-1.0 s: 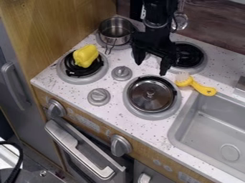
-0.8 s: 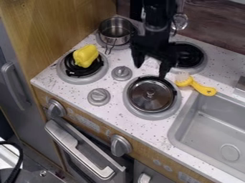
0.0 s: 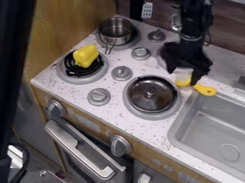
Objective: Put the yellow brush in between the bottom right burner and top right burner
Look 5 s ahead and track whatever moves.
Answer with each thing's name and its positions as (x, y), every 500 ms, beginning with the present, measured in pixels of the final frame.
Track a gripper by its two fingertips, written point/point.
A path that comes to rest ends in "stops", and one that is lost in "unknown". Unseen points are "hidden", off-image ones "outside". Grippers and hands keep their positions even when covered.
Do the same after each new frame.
yellow brush: (194, 84) (195, 82) (194, 81) (190, 90) (189, 90) (186, 86) (186, 85) (186, 85) (186, 85) (189, 86) (191, 87)
black robot gripper: (170, 73)/(193, 85) (180, 73)/(200, 84) (181, 72)/(197, 82) (183, 76)/(190, 81) (184, 71)/(188, 73) (186, 53)/(191, 55) (183, 61)/(188, 63) (180, 65)/(193, 69) (177, 70)/(198, 75) (177, 78)/(200, 84) (179, 87)/(198, 93)

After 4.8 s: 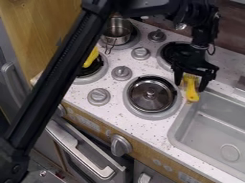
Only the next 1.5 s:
yellow brush: (191, 87) (189, 87) (174, 72) (145, 66)
black robot gripper: (177, 85)/(201, 92) (182, 90)/(195, 94) (167, 63)/(174, 65) (145, 51)/(150, 53)

